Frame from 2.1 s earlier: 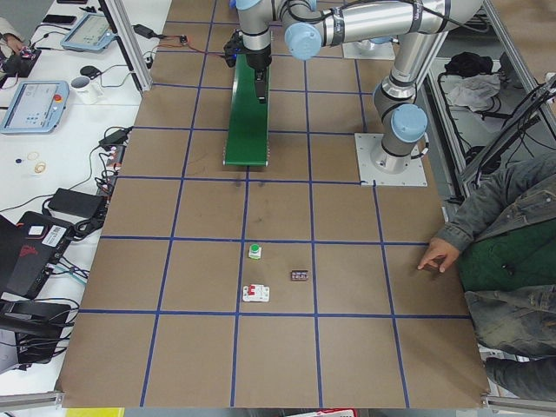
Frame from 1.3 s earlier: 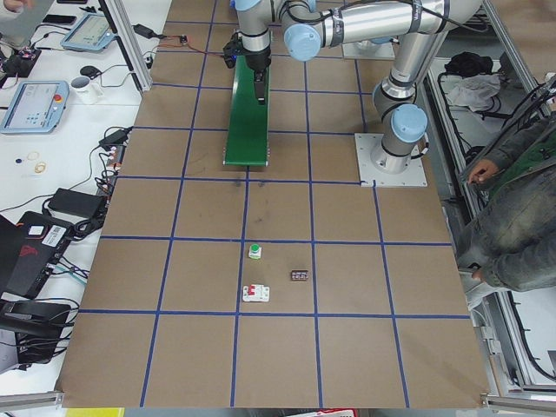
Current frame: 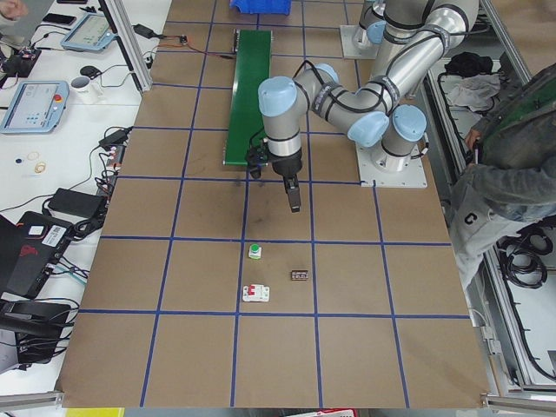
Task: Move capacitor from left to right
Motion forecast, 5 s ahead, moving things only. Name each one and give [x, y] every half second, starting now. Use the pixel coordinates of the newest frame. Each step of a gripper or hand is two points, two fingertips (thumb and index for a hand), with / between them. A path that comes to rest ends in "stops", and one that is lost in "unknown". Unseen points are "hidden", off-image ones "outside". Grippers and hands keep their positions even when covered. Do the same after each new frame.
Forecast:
dark brown cylindrical capacitor: [299, 275] [299, 275] [299, 275] [299, 275] [299, 275] [299, 275] [299, 275] [299, 275] [299, 275] [300, 275] [302, 263]
human hand on the left: [23, 9]/[26, 13] [36, 14]/[42, 13] [49, 18]/[58, 14] [54, 24]/[64, 18] [42, 32]/[49, 30] [31, 40]/[35, 42] [23, 45]/[25, 50] stops
robot's left gripper: [293, 205]/[287, 183] [298, 249]/[297, 223] [291, 275]/[293, 249] [291, 280]/[292, 254] [293, 283]/[293, 258] [296, 284]/[295, 259] [300, 282]/[299, 259] [305, 286]/[303, 263] [305, 281]/[304, 270] [306, 280]/[305, 271] [311, 273]/[310, 264]

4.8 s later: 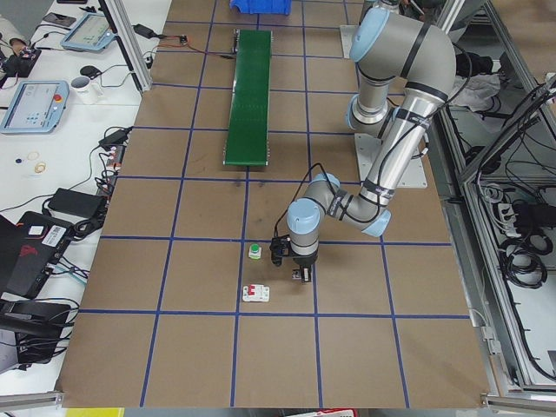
dark brown cylindrical capacitor: [301, 275] [298, 246] [283, 209] [268, 172] [264, 151] [255, 149] [246, 146] [241, 145] [241, 145] [241, 144] [242, 138]
robot's left gripper: [307, 279]/[307, 270] [301, 250]/[300, 242] [279, 201]/[278, 194] [274, 174]/[272, 168] [270, 155]/[270, 149] [255, 146]/[257, 140] [249, 149]/[251, 143] [244, 152]/[246, 146] stops

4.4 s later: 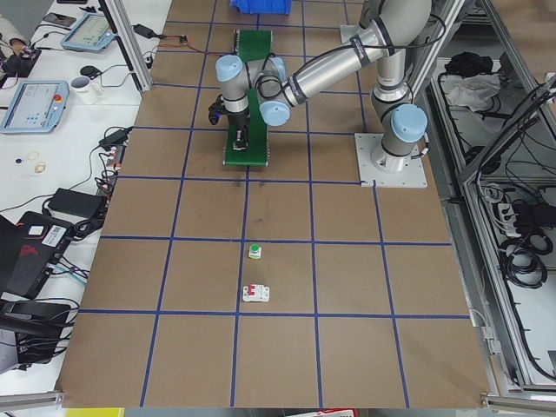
dark brown cylindrical capacitor: [241, 145] [242, 139] [243, 133] [244, 127] [244, 120] [244, 114] [245, 107] [246, 100] [246, 93] [247, 87] [247, 81]
robot's left gripper: [245, 152]/[246, 146] [245, 154]/[247, 147] [244, 149]/[246, 133] [225, 114]/[228, 98] [219, 107]/[223, 91] [220, 104]/[224, 88] [227, 101]/[231, 84] stops
robot's right gripper: outside outside outside outside outside outside [269, 9]/[269, 0] [260, 22]/[260, 14] [252, 31]/[254, 25] [251, 35]/[253, 29] [251, 36]/[253, 30]

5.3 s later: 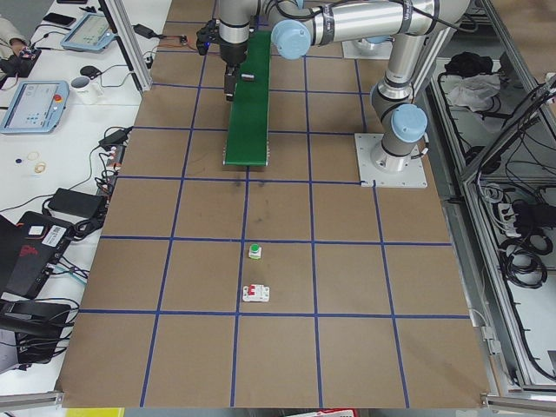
dark brown cylindrical capacitor: [248, 77] [248, 72] [248, 67] [249, 61] [250, 55] [250, 49] [250, 44] hidden hidden hidden hidden
robot's right gripper: [251, 36]/[253, 31] [251, 38]/[253, 33] [253, 39]/[255, 34] [253, 39]/[255, 34] [253, 39]/[255, 34] [253, 41]/[255, 36] [250, 43]/[252, 38] [251, 45]/[252, 43] [249, 38]/[249, 35] [250, 8]/[250, 4] outside

